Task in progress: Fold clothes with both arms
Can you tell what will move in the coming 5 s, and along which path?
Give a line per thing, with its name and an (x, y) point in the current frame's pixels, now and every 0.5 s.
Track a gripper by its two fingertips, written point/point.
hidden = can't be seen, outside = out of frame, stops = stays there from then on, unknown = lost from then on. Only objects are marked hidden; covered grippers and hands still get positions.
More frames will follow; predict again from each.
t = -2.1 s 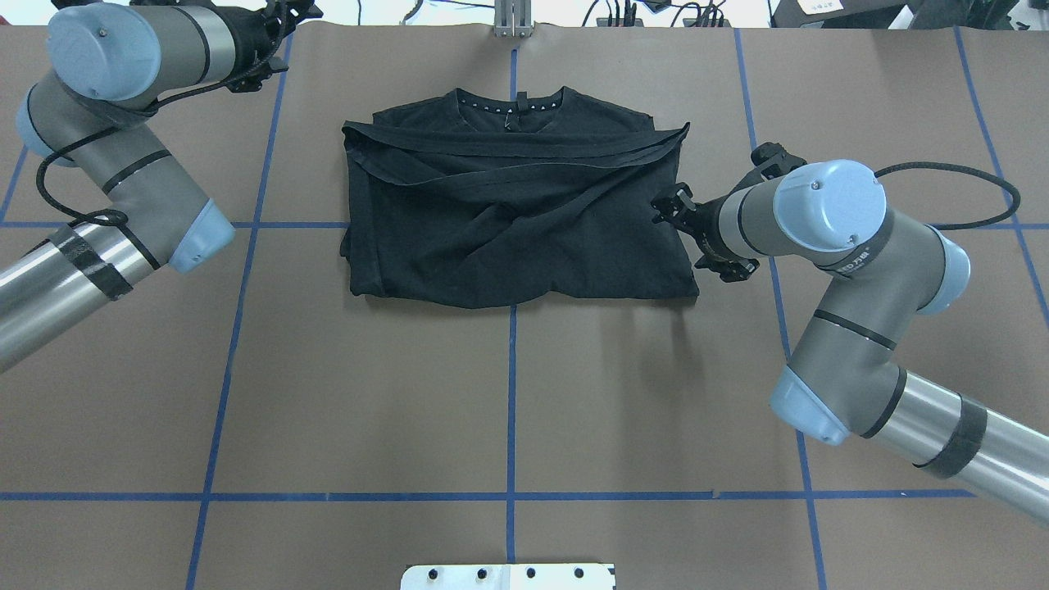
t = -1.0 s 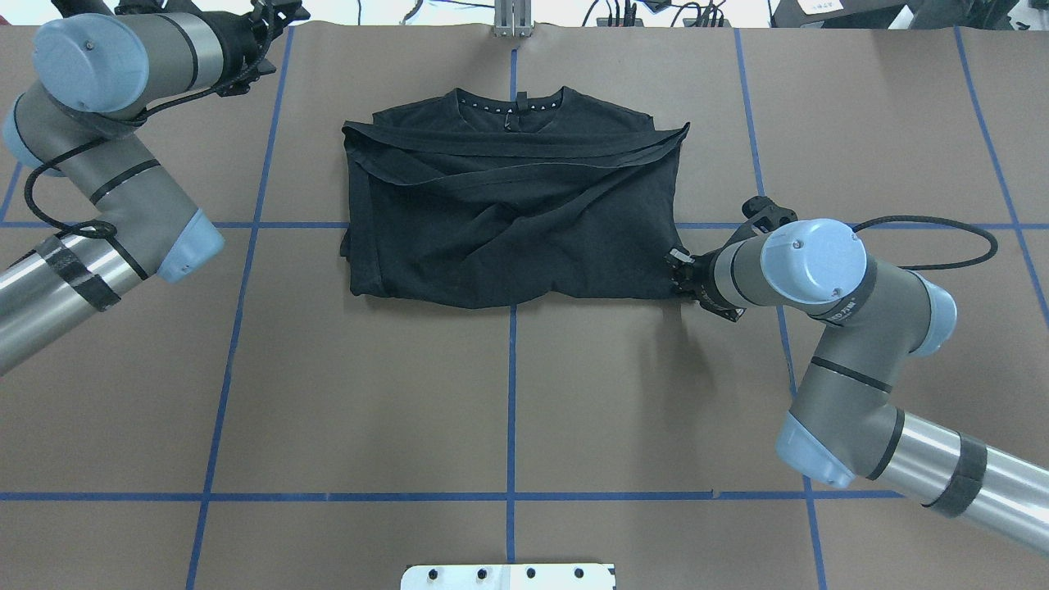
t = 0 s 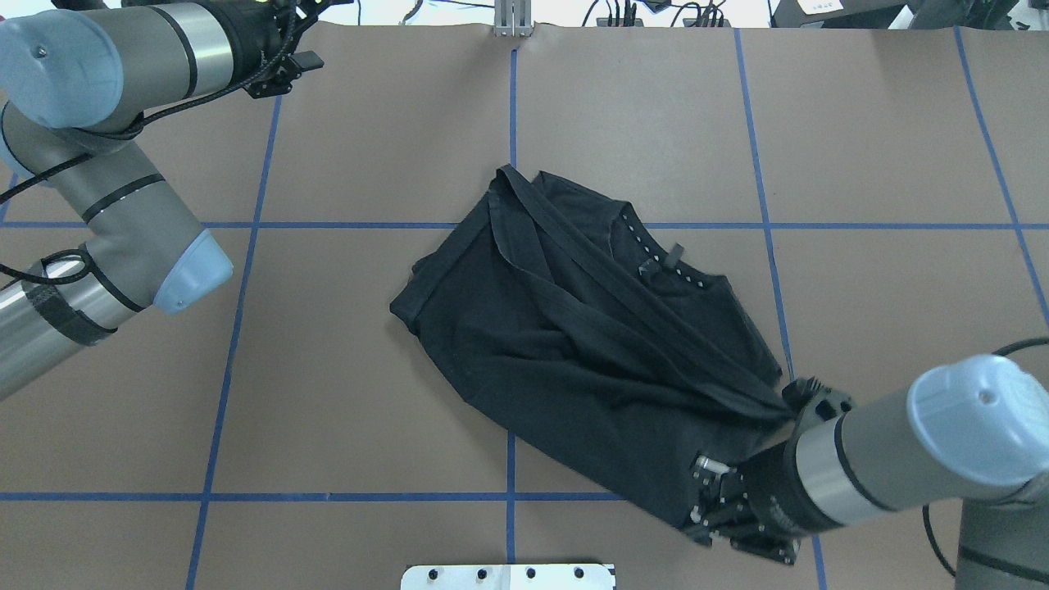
black T-shirt: (595, 346) (598, 387) (598, 393) (598, 393) (598, 393) (598, 393) (598, 393) (596, 390) (561, 346) (492, 256) (490, 255)
robot's left gripper: (319, 57)/outside (352, 125)/(389, 65) (360, 259)/(406, 222) (382, 313)/(414, 291) (384, 332)/(412, 313) (387, 338)/(415, 320) (401, 337)/(423, 323) (409, 314)/(411, 313) (382, 174)/(383, 174) (410, 84)/(412, 84) (368, 88)/(395, 78)
robot's right gripper: (692, 514)/(692, 514) (657, 556)/(691, 588) (646, 355)/(695, 417) (632, 279)/(676, 337) (631, 273)/(675, 330) (634, 273)/(678, 330) (636, 274)/(679, 331) (638, 272)/(681, 329) (639, 269)/(682, 327) (640, 265)/(683, 323) (607, 240)/(647, 296)

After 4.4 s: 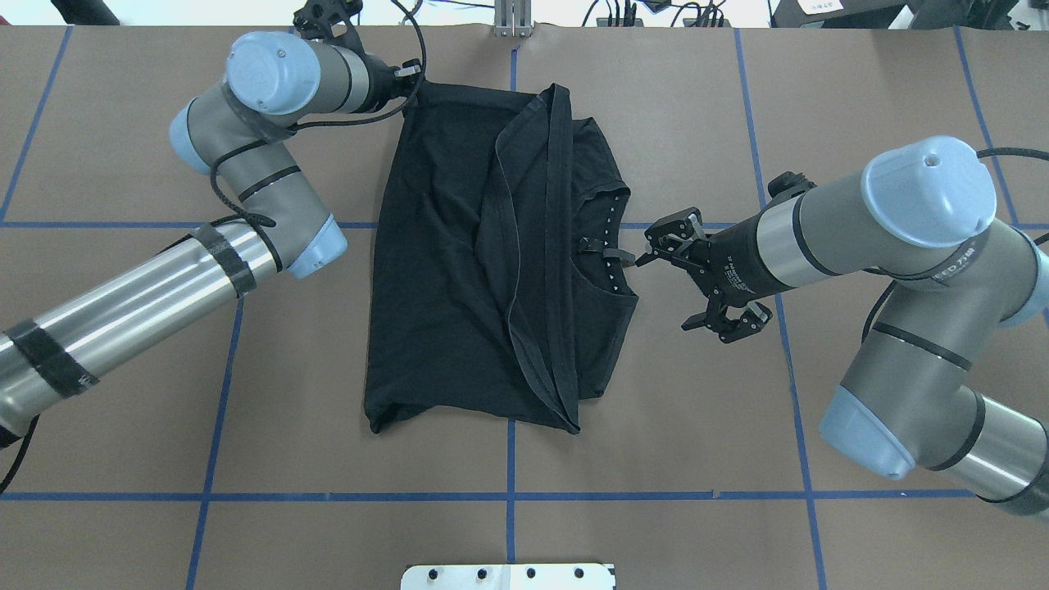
black T-shirt: (492, 256) (491, 255) (489, 255) (488, 254) (488, 254) (488, 254) (490, 255) (497, 257) (505, 272) stops
robot's left gripper: (408, 91)/(410, 90) (379, 82)/(402, 74) (284, 131)/(333, 116) (232, 157)/(281, 142) (221, 163)/(270, 147) stops
robot's right gripper: (641, 265)/(683, 322) (614, 241)/(654, 298) (546, 276)/(595, 315) (499, 338)/(549, 340) (502, 365)/(543, 350) (510, 363)/(539, 351) (543, 351)/(543, 351) (594, 396)/(594, 396) (588, 382)/(619, 375) (564, 369)/(626, 383) (564, 355)/(607, 402)

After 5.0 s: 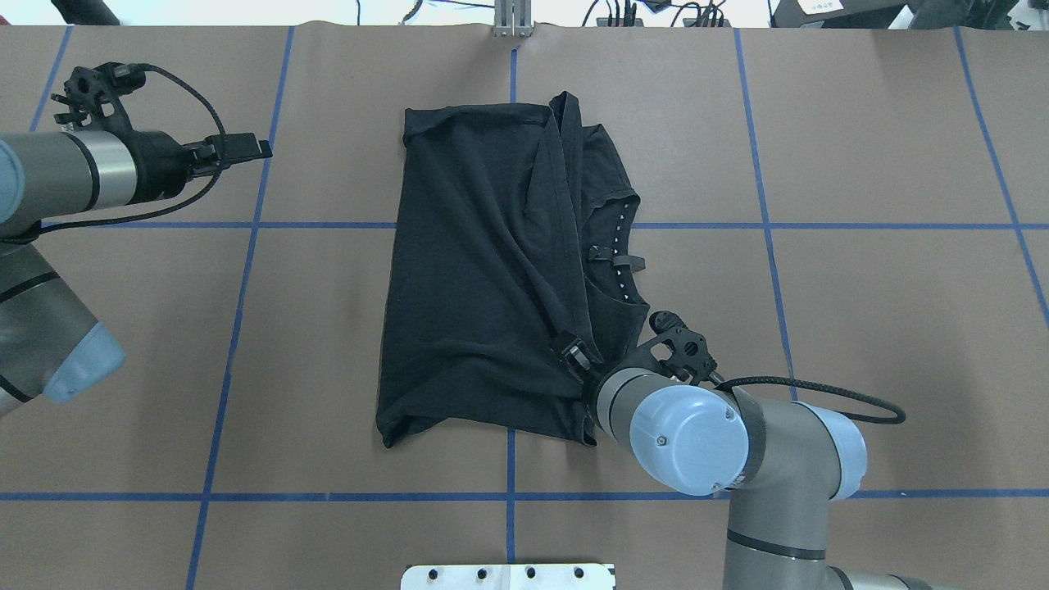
robot's left gripper: (219, 165)/(268, 150) (219, 165)/(268, 150) (219, 164)/(268, 149) (213, 167)/(263, 151) (213, 167)/(262, 152) (220, 169)/(267, 148) (281, 245)/(317, 204) (335, 389)/(369, 342) (396, 448)/(426, 410) (396, 455)/(422, 423) (392, 454)/(416, 426)
robot's right gripper: (565, 355)/(607, 403) (577, 381)/(614, 427) (582, 389)/(610, 423) (594, 403)/(595, 405) (596, 396)/(596, 396) (605, 400)/(605, 401) (609, 406)/(609, 406) (612, 408)/(613, 408) stops

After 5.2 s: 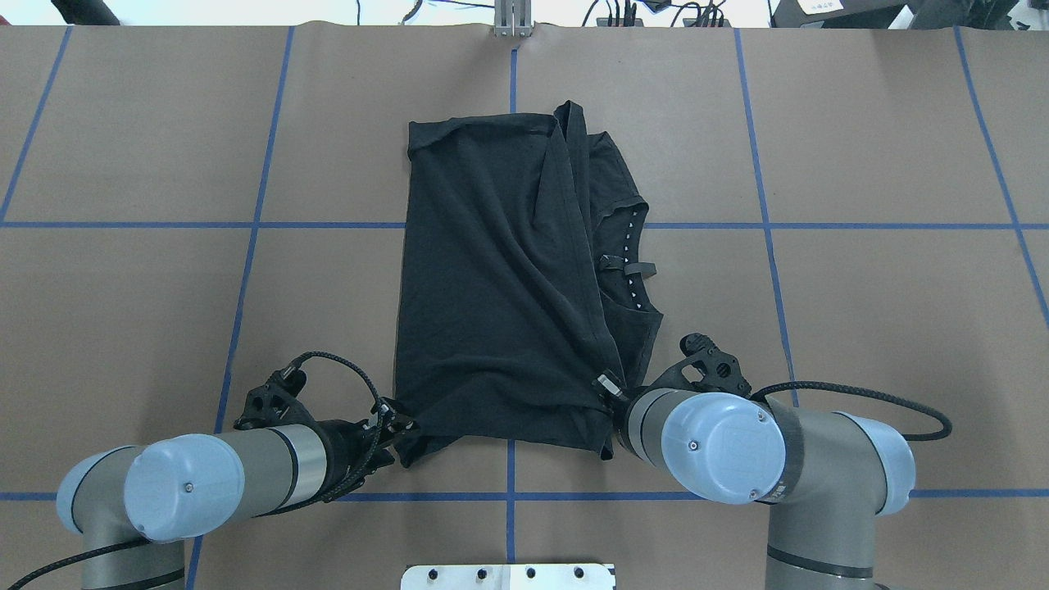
black T-shirt: (515, 280) (515, 280) (515, 280) (515, 287) (516, 293) (518, 315) (519, 342) (523, 312) (524, 290) (522, 273) (518, 260)
robot's left gripper: (391, 454)/(415, 425) (386, 457)/(409, 429) (393, 456)/(412, 432) (405, 441)/(405, 441) (392, 442)/(392, 442) (389, 464)/(389, 464) (389, 482)/(389, 482) (395, 338)/(395, 338) (384, 210)/(384, 210) (385, 160)/(385, 160) (386, 120)/(390, 114)
robot's right gripper: (615, 412)/(615, 412) (614, 412)/(615, 412) (615, 412)/(615, 412) (615, 412)/(616, 413) (614, 412)/(614, 412) (616, 433)/(616, 434) (623, 459)/(624, 459) (622, 362)/(622, 362) (626, 267)/(626, 268) (615, 213)/(615, 213) (592, 156)/(602, 171)

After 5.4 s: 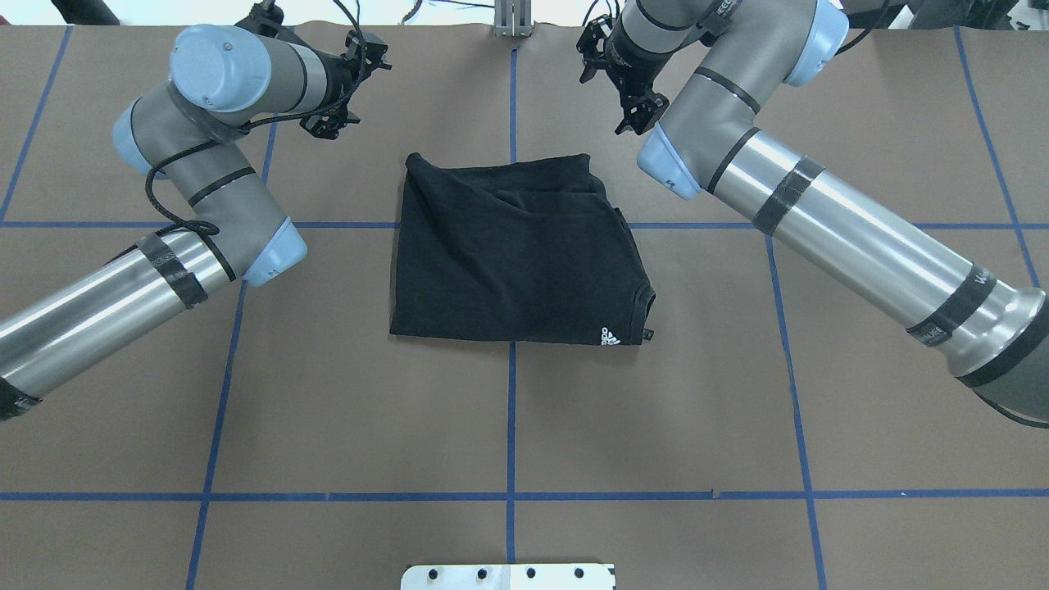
robot's left gripper: (358, 114)/(385, 70) (308, 135)/(352, 101) (160, 153)/(217, 155) outside outside outside outside outside outside outside outside
robot's right gripper: (589, 88)/(619, 131) (642, 102)/(688, 141) (769, 126)/(826, 141) (922, 178)/(983, 172) (1043, 246)/outside outside outside outside outside outside outside

